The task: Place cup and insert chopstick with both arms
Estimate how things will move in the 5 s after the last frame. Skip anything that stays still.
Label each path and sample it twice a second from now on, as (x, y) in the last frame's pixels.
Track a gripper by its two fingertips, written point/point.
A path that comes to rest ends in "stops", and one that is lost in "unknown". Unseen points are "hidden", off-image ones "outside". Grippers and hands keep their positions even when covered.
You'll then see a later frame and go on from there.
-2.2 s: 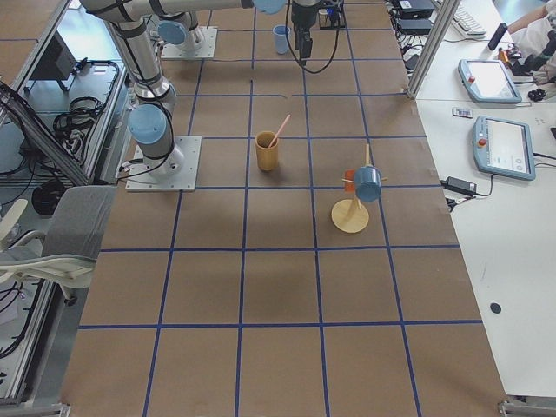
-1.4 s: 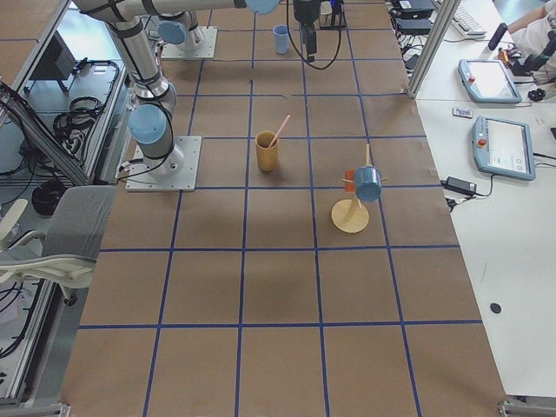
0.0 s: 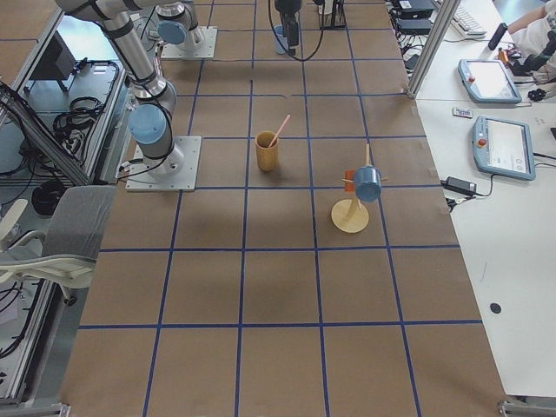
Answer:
light blue cup: (281, 39) (281, 40) (282, 40) (282, 40) (285, 41) (292, 44) (299, 47) (315, 67) (319, 75) (322, 82) (323, 86)
left gripper: (290, 54)/(294, 54) (288, 41)/(291, 41) (284, 35)/(287, 35) (278, 39)/(281, 39) (282, 45)/(285, 45) (294, 50)/(297, 50) (306, 55)/(310, 55) (291, 75)/(295, 75) (289, 95)/(292, 95) (288, 114)/(292, 114) (287, 124)/(291, 124)
right gripper: (282, 19)/(288, 19) (283, 25)/(288, 25) (283, 30)/(288, 30) (284, 30)/(288, 30) (287, 32)/(290, 32) (293, 35)/(297, 35) (299, 38)/(303, 38) (312, 60)/(315, 60) (318, 64)/(322, 64) (323, 65)/(327, 65) (326, 65)/(330, 65)

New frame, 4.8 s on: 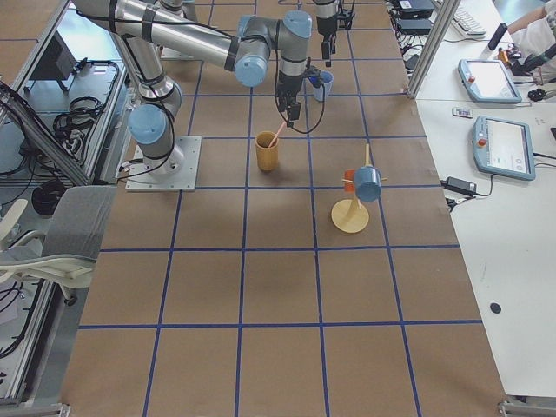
pink chopstick: (275, 137) (276, 137) (276, 137) (285, 119) (301, 87) (317, 54) (325, 49) (328, 56) (327, 64) (326, 71) (329, 75)
left gripper: (288, 126)/(292, 126) (287, 121)/(291, 121) (286, 117)/(290, 117) (293, 98)/(297, 98) (308, 66)/(311, 66) (322, 34)/(325, 34) (329, 29)/(332, 29) (332, 35)/(335, 35) (331, 43)/(335, 43) (330, 52)/(334, 52) (330, 45)/(333, 45)

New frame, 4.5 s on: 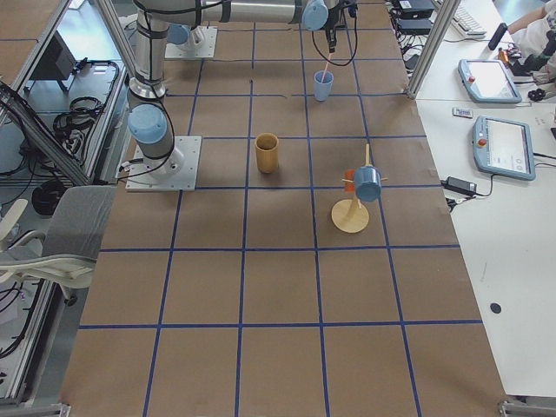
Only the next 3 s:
left gripper: (330, 52)/(334, 52) (330, 45)/(333, 45) (328, 40)/(332, 40) (313, 52)/(317, 52) (298, 58)/(302, 58) (307, 55)/(311, 55) (312, 57)/(316, 57)

